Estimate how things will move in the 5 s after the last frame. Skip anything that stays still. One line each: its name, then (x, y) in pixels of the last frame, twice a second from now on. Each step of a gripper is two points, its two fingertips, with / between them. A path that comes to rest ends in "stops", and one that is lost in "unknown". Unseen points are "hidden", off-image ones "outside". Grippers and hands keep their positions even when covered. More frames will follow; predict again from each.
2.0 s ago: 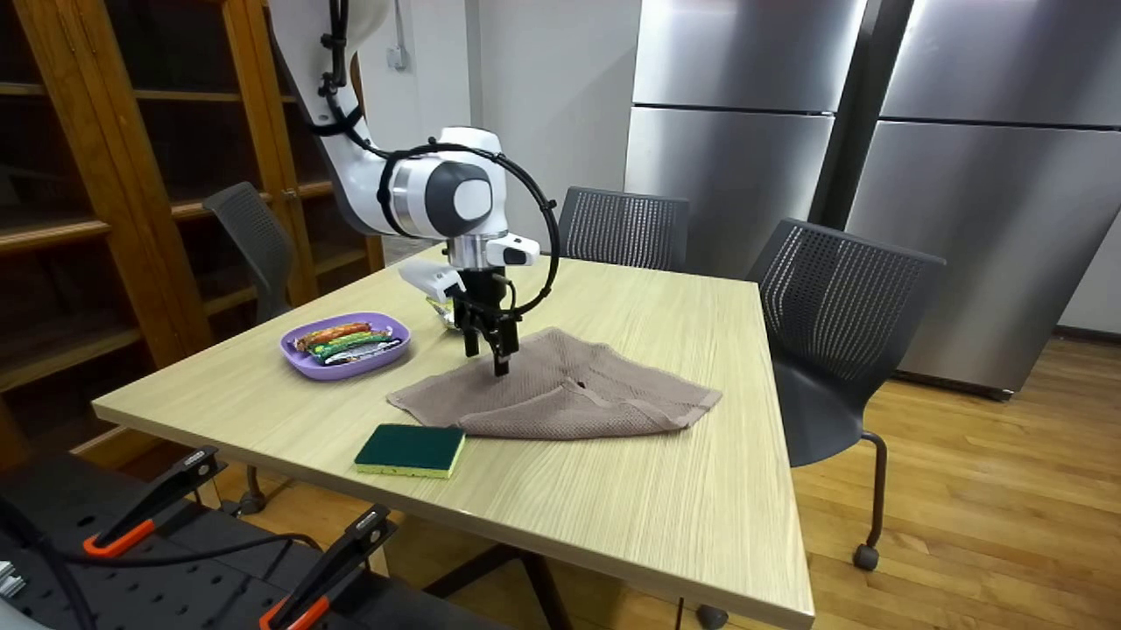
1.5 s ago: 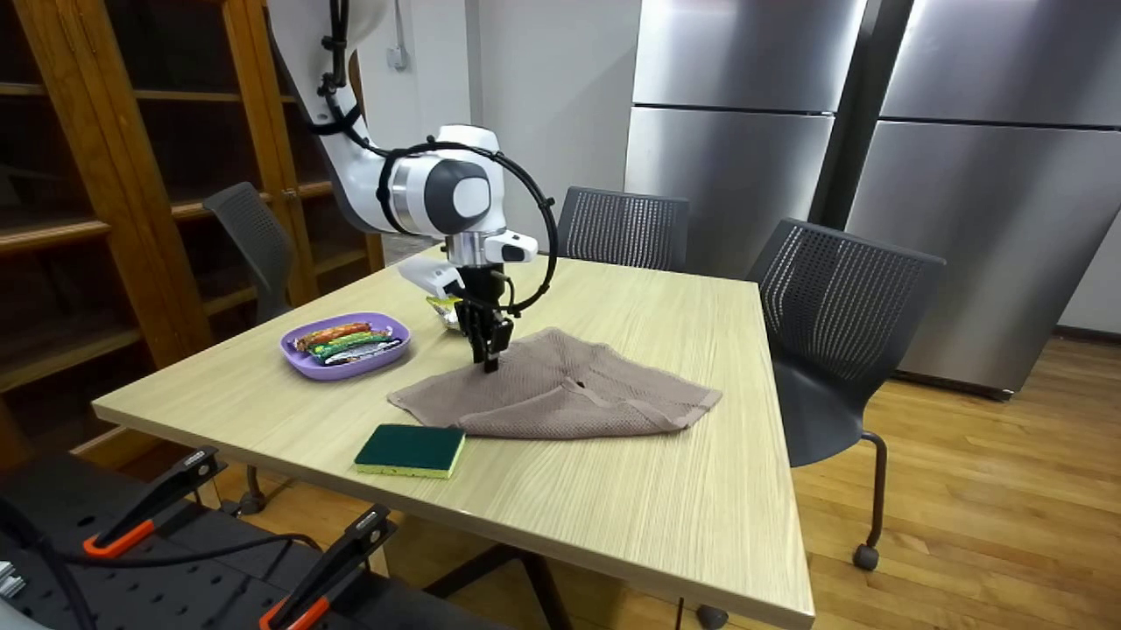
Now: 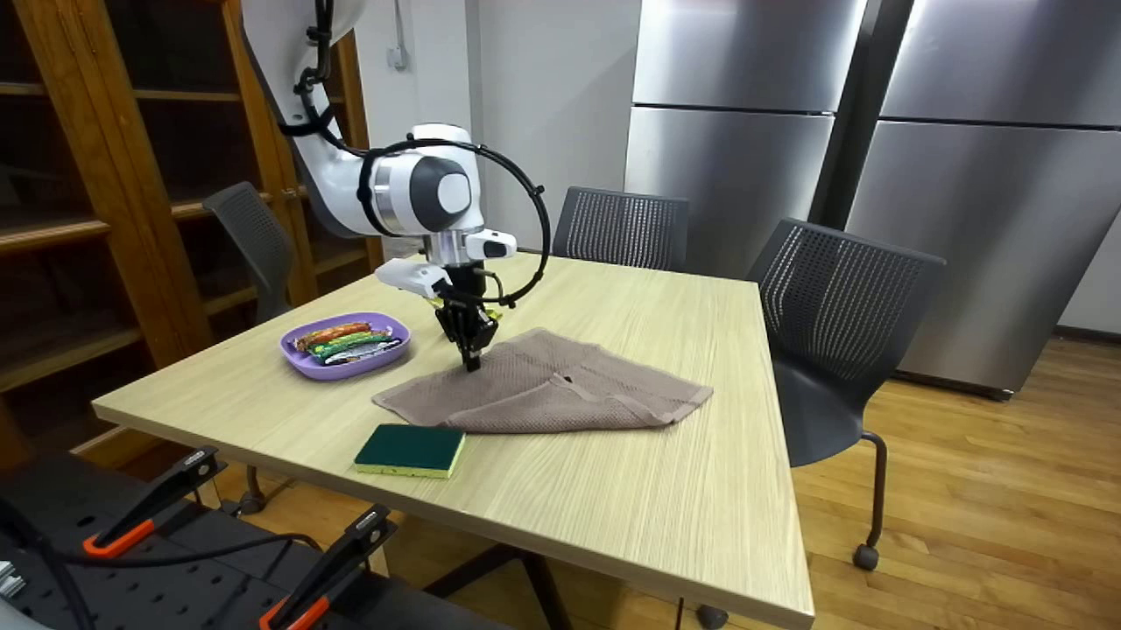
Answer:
brown towel: (541, 387) (525, 385) (510, 384) (500, 381) (493, 377) (485, 373) (473, 368) (460, 360) (444, 352) (423, 347) (403, 341)
gripper: (473, 370)/(471, 369) (457, 372)/(454, 372) (440, 371)/(438, 371) (434, 360)/(431, 359) (431, 344)/(429, 344) (424, 335)/(421, 335) (411, 328)/(409, 327) (399, 315)/(397, 315) (384, 306)/(381, 305) (362, 301)/(359, 300) (344, 293)/(341, 293)

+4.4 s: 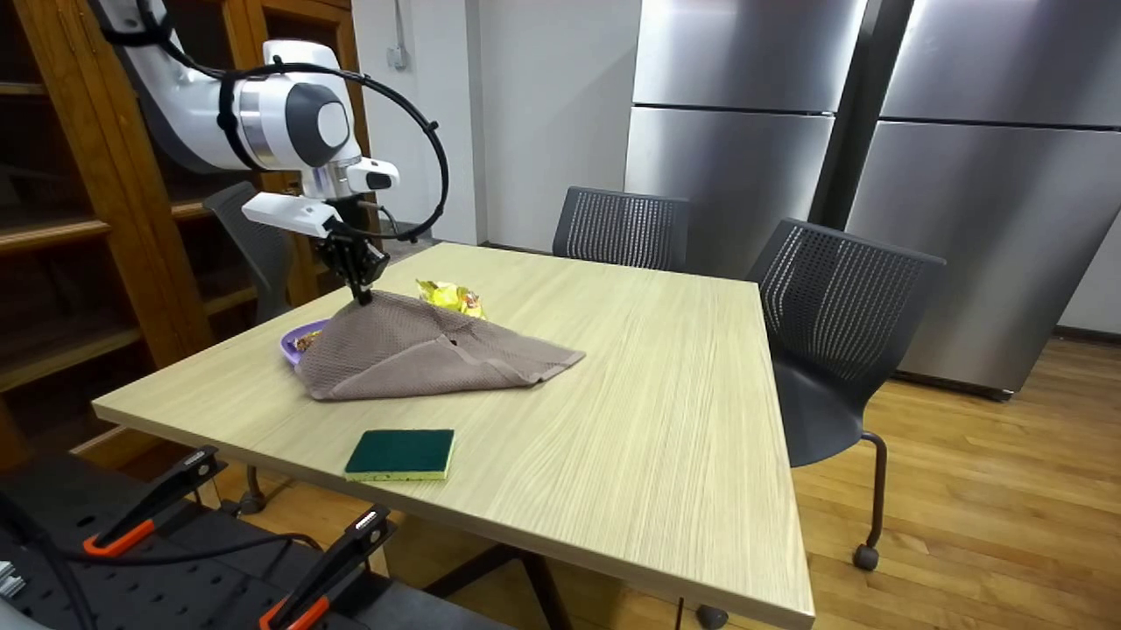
brown towel: (427, 348) (407, 342) (386, 337) (375, 334) stops
gripper: (366, 302)/(363, 301) (347, 295)/(345, 295) (325, 287)/(323, 287) (308, 286)/(306, 286) (296, 287)/(294, 286) (299, 289)/(296, 289) (316, 288)/(295, 285) (339, 285)/(299, 279) (359, 291)/(324, 286) (373, 302)/(344, 296) (390, 314)/(364, 309)

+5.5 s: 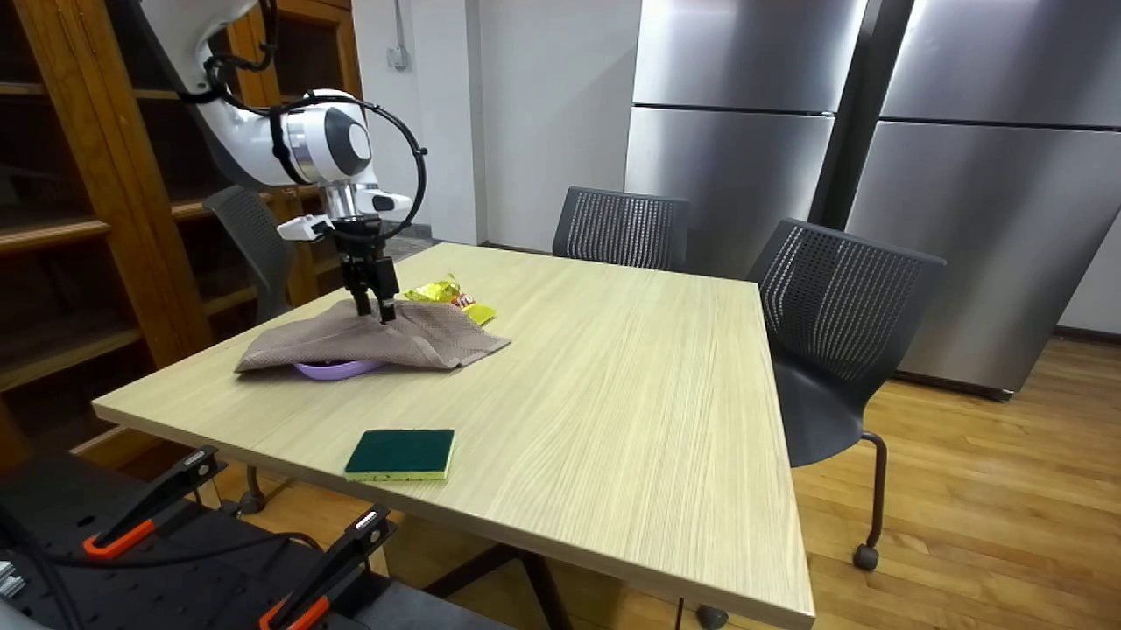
gripper: (391, 319)/(366, 315) (387, 321)/(363, 315) (381, 323)/(364, 316) (377, 327)/(366, 318) (376, 329)/(367, 319) (377, 329)/(367, 317) (376, 326)/(367, 312) (375, 328)/(369, 319) (372, 326)/(372, 325) (371, 323)/(371, 322) (365, 329)/(364, 328)

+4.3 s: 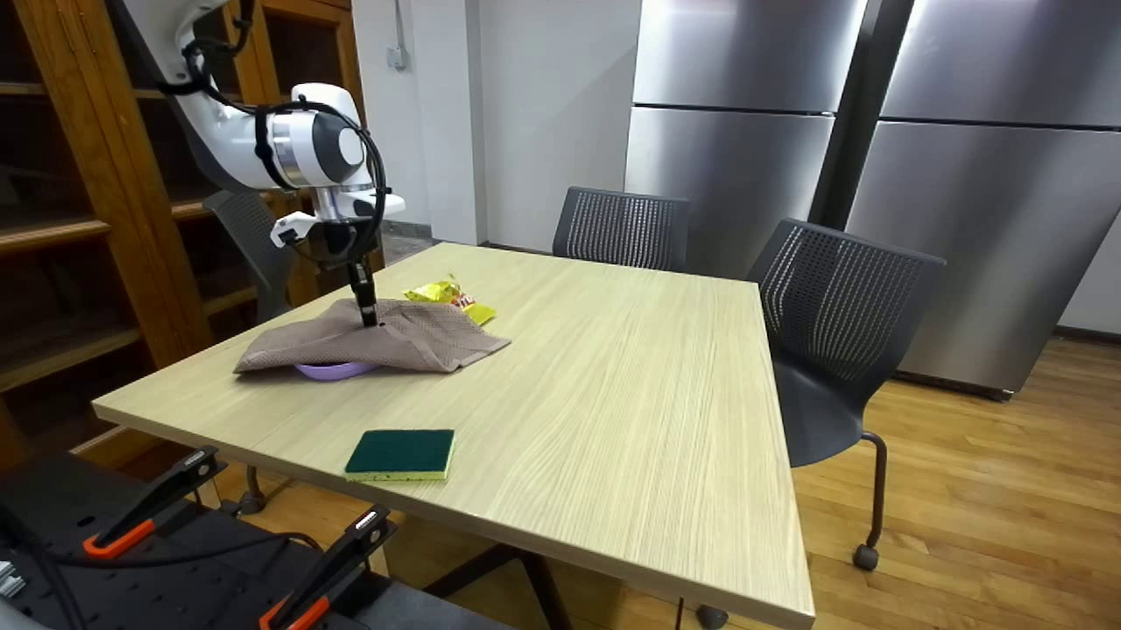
brown towel: (370, 338) (368, 340) (361, 349) (356, 355) (356, 357) (355, 358) stops
gripper: (372, 324)/(371, 324) (368, 325)/(367, 324) (357, 339)/(356, 338) (346, 354)/(346, 353) (342, 363)/(342, 362) (342, 374)/(342, 372) (341, 384)/(341, 383) (336, 395)/(335, 393) (332, 402)/(330, 384) (335, 390)/(331, 362) (341, 371)/(335, 344)

